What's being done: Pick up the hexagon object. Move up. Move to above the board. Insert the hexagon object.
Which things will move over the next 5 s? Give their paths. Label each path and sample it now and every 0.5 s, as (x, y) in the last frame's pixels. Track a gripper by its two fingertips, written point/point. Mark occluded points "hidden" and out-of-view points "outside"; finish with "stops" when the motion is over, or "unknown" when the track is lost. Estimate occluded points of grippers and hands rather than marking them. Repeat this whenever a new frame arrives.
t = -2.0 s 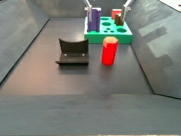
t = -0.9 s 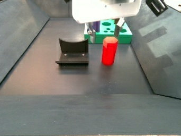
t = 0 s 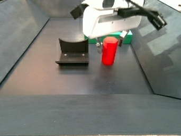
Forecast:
red hexagonal peg: (109, 51) (109, 52) (109, 50) (111, 43) (113, 37) (118, 27) (125, 14) (132, 4) hidden hidden hidden
gripper: (101, 52)/(118, 46) (106, 50)/(113, 48) (105, 51)/(113, 48) (105, 48)/(113, 46) (107, 37)/(116, 35) (114, 23)/(124, 23) (124, 2)/(136, 2) outside outside outside outside

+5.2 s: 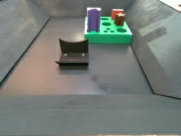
red hexagonal peg: hidden hidden hidden hidden (120, 0) (123, 4) (124, 9) (125, 14) (124, 18) (124, 19) (125, 20)
gripper: outside outside outside outside outside outside (121, 5)/(129, 5) (121, 10)/(129, 10) (121, 14)/(129, 14) (120, 16)/(128, 16) (121, 17)/(129, 17)

